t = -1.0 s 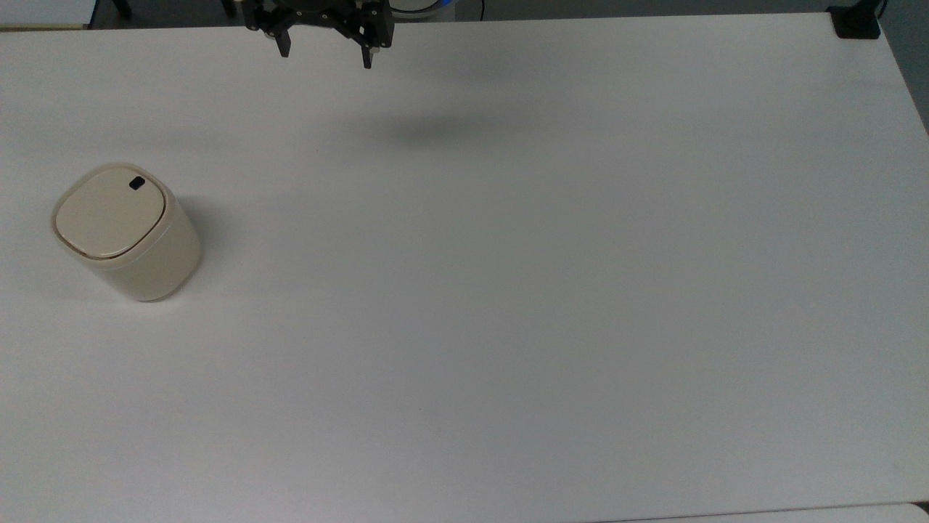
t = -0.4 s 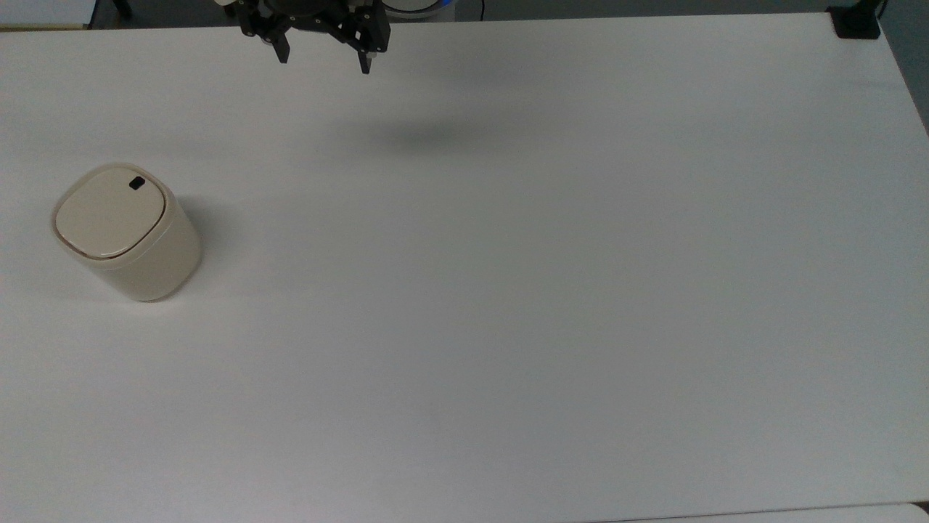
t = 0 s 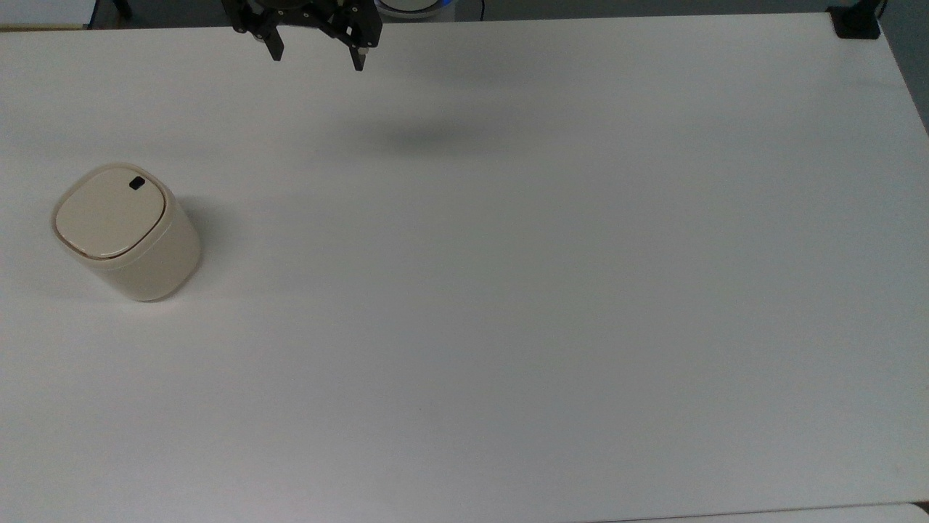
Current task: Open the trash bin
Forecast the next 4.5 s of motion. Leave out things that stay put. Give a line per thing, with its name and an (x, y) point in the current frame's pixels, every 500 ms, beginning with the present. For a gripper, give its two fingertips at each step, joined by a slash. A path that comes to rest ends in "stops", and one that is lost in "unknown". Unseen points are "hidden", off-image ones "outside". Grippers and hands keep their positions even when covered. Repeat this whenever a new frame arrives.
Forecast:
beige trash bin lid: (110, 212) (110, 212) (110, 212) (110, 212) (110, 212) (110, 212) (110, 213) (109, 213) (73, 221) (60, 220)
gripper: (283, 54)/(358, 64) (288, 60)/(354, 66) (295, 64)/(302, 65) (180, 78)/(180, 79) (111, 130)/(111, 131) (124, 173)/(124, 173) (126, 187)/(126, 187) (128, 189)/(128, 189) (114, 164)/(118, 168) (226, 116)/(282, 146)

